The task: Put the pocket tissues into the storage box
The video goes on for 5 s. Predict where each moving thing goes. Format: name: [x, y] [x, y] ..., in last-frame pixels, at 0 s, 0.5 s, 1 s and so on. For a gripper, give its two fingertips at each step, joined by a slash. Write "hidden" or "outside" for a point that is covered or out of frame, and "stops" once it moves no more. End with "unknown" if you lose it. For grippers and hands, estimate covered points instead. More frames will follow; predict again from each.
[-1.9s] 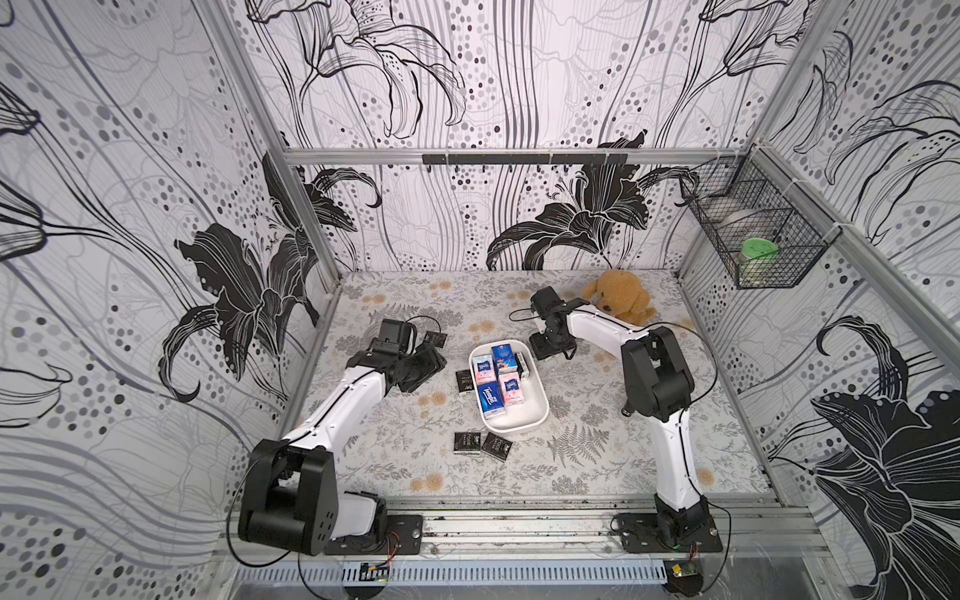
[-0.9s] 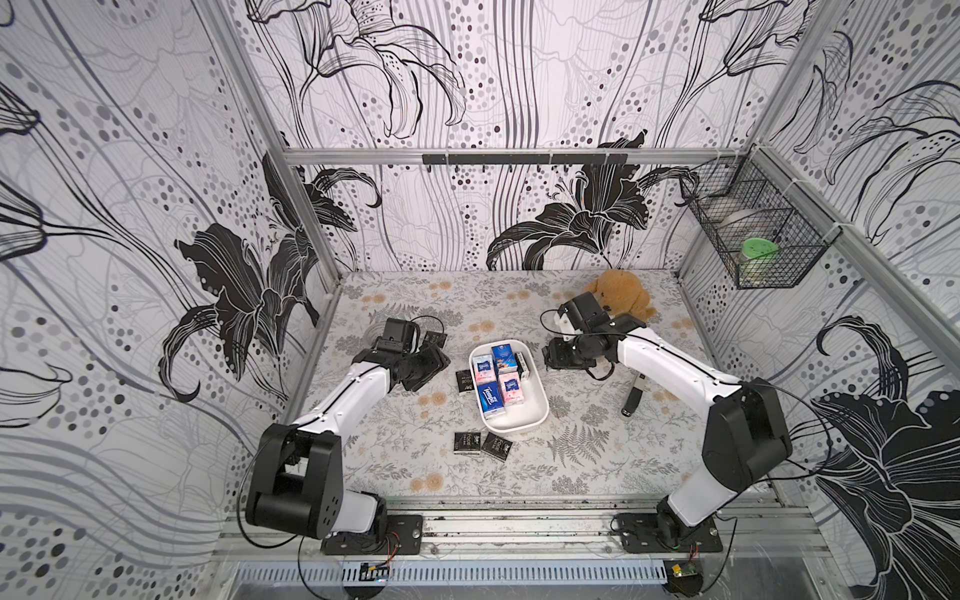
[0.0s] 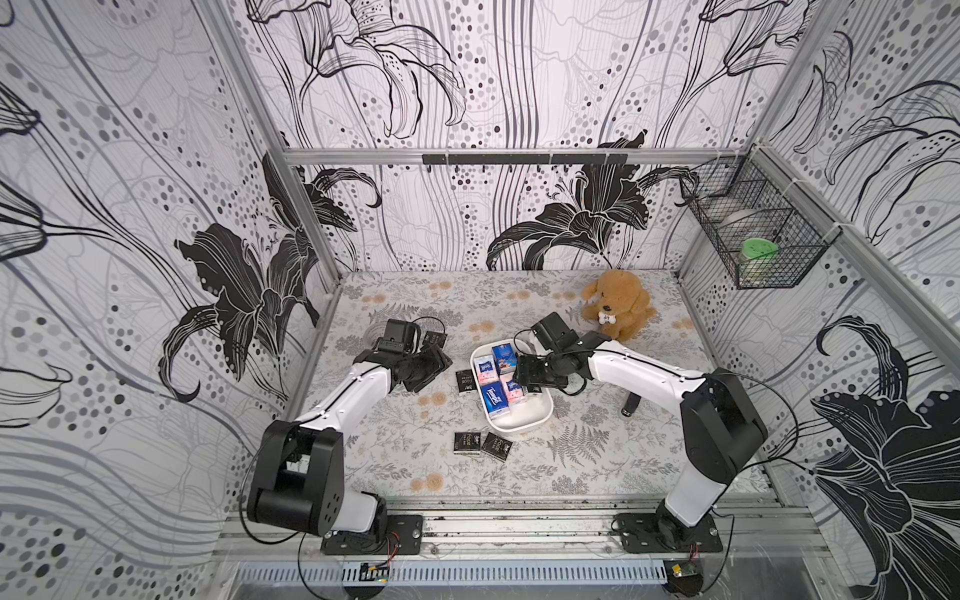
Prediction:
white storage box: [511, 387] [511, 387] [518, 383] [540, 381] [549, 381] stops
robot's left gripper: [433, 376]/[451, 362] [434, 376]/[451, 362] [433, 375]/[451, 361] [433, 376]/[450, 362] [429, 377]/[446, 363] [407, 380]/[425, 365] [387, 378]/[405, 363] [391, 383]/[409, 367] [394, 383]/[411, 366] [406, 379]/[423, 364] [419, 376]/[437, 361]
robot's right gripper: [514, 377]/[539, 379] [529, 368]/[549, 368] [541, 373]/[546, 373] [574, 380]/[580, 381] [553, 365]/[578, 365] [475, 379]/[503, 372] [445, 378]/[474, 371] [450, 383]/[474, 377] [461, 377]/[477, 374] [504, 374]/[522, 373] [526, 391]/[546, 391]

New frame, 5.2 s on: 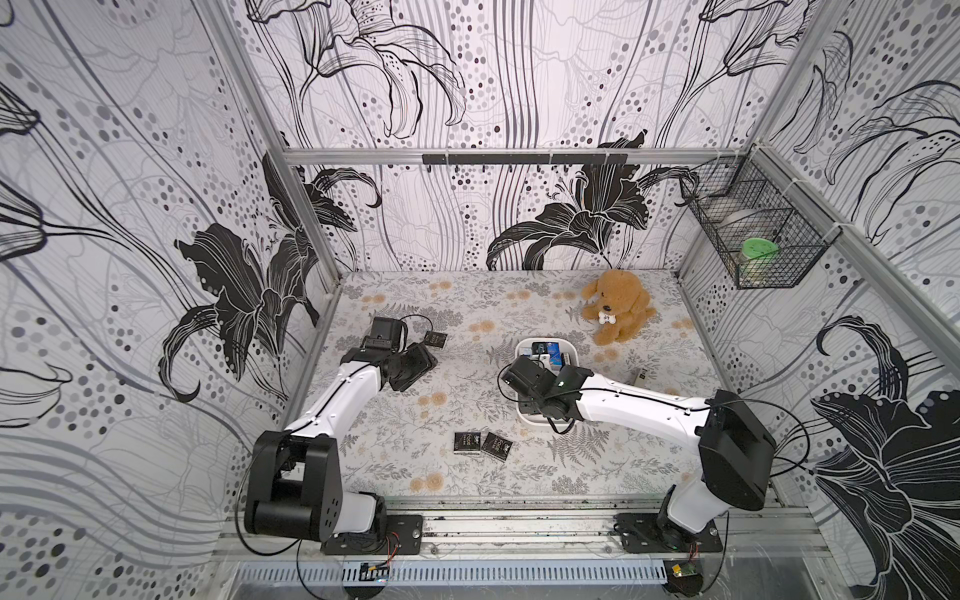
black pocket tissue pack: [435, 339] [435, 339] [435, 339] [435, 339] [435, 339] [436, 340] [436, 340] hidden hidden hidden [530, 400]
robot's left gripper: [419, 375]/[437, 361] [417, 369]/[441, 350] [421, 346]/[444, 326] [418, 347]/[437, 323] [419, 350]/[435, 327] [423, 345]/[430, 334] [422, 346]/[431, 336] [471, 351]/[485, 344] [524, 381]/[540, 381] [520, 385]/[536, 385] [509, 383]/[536, 381]
robot's right gripper: [525, 392]/[546, 392] [522, 392]/[550, 391] [527, 383]/[556, 383] [530, 380]/[560, 381] [536, 380]/[567, 381] [543, 379]/[575, 382] [546, 377]/[578, 380] [562, 370]/[593, 378] [575, 381]/[604, 393] [567, 387]/[594, 398] [553, 391]/[572, 396]

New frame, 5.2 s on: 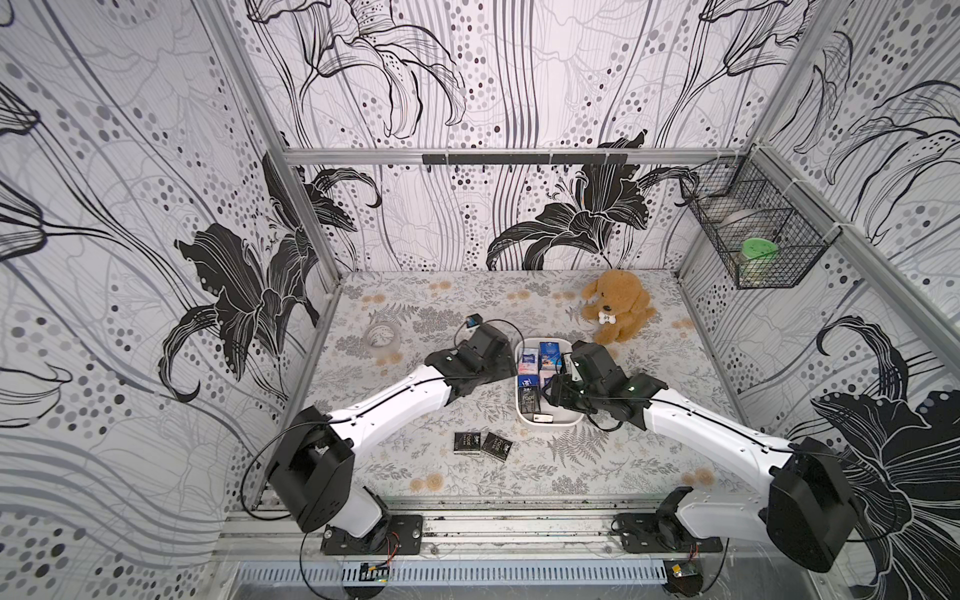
white storage box: [549, 381] [549, 381] [549, 381] [549, 381] [543, 377] [527, 371] stops
black pocket tissue pack: [543, 415] hidden [543, 415] [543, 415] [538, 411] [526, 404] hidden hidden hidden hidden hidden
black pocket tissue pack: [530, 400] hidden hidden [528, 405] [523, 401] [510, 394] hidden hidden [507, 394] [507, 394] hidden
robot's left gripper: [485, 368]/[512, 361] [447, 369]/[470, 356] [445, 367]/[468, 354] [437, 367]/[466, 348] [434, 378]/[463, 357] [423, 387]/[451, 366] [408, 396]/[433, 370] stops
robot's right gripper: [542, 391]/[560, 395] [510, 405]/[532, 407] [512, 393]/[537, 395] [571, 381]/[599, 389] [548, 384]/[573, 388] [530, 366]/[557, 367] [504, 404]/[531, 394] [480, 456]/[502, 431] [485, 459]/[501, 430] [490, 451]/[497, 438] [485, 410]/[499, 402]

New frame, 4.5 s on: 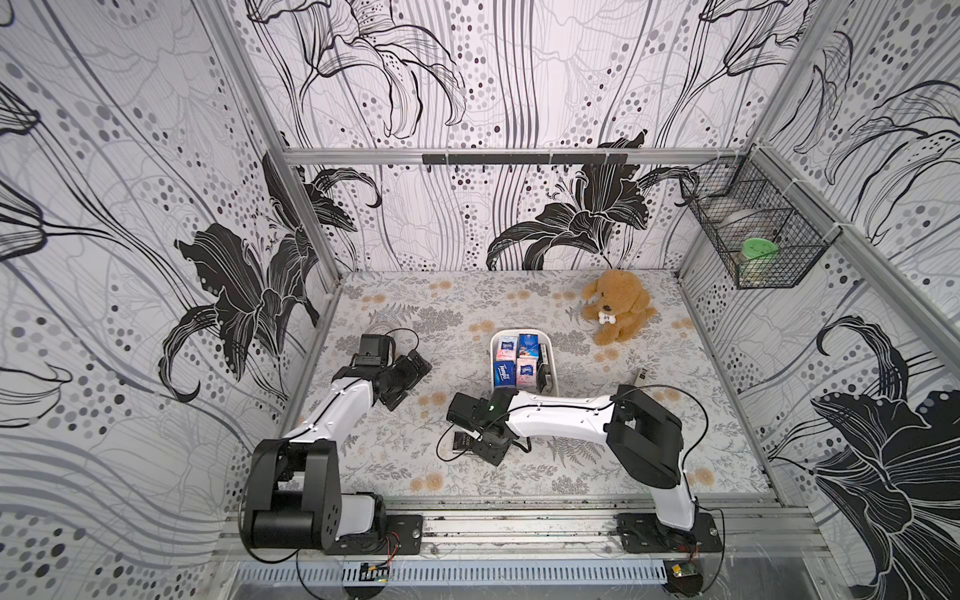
robot's left gripper: [406, 393]/[430, 366] [407, 392]/[431, 365] [410, 395]/[433, 368] [411, 395]/[434, 368] [412, 396]/[434, 369] [404, 379]/[426, 352] [384, 376]/[404, 347] [385, 377]/[405, 348] [386, 379]/[406, 350] [397, 391]/[417, 363] [430, 390]/[456, 368]
robot's right gripper: [489, 451]/[496, 438] [488, 407]/[502, 400] [531, 388]/[547, 387] [526, 381]/[543, 381] [511, 377]/[539, 375] [452, 413]/[474, 394] [439, 445]/[459, 415] [448, 453]/[465, 424] [454, 444]/[462, 430] [476, 389]/[489, 381] [529, 372]/[544, 371]

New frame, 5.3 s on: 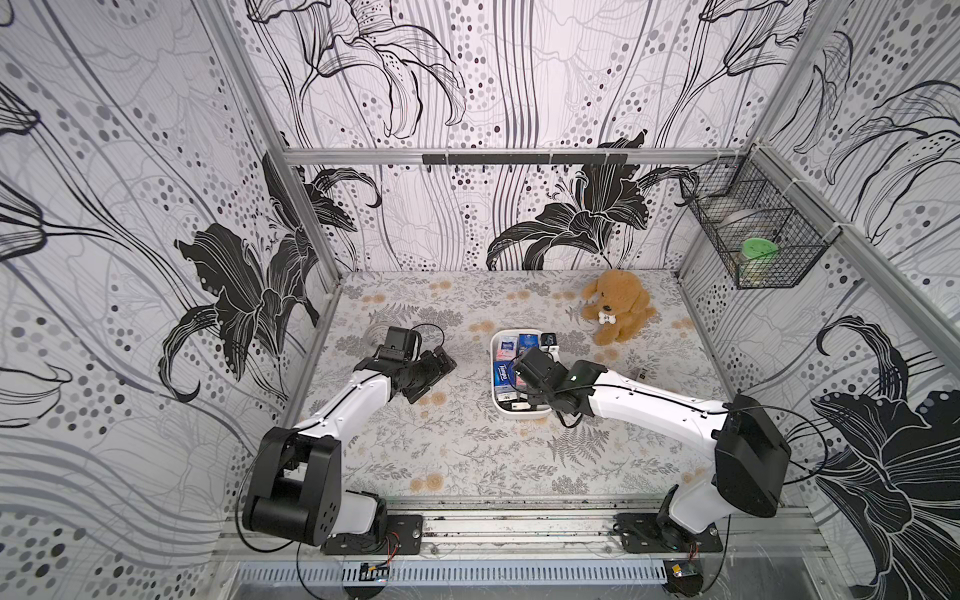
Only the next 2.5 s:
robot's left gripper: [430, 387]/[456, 365] [429, 387]/[455, 365] [428, 387]/[455, 365] [428, 383]/[455, 361] [391, 346]/[424, 334] [361, 356]/[396, 344]
robot's right gripper: [536, 382]/[552, 382] [531, 384]/[547, 384] [528, 380]/[557, 380] [520, 379]/[550, 379] [600, 363]/[635, 365] [630, 360]/[667, 365]

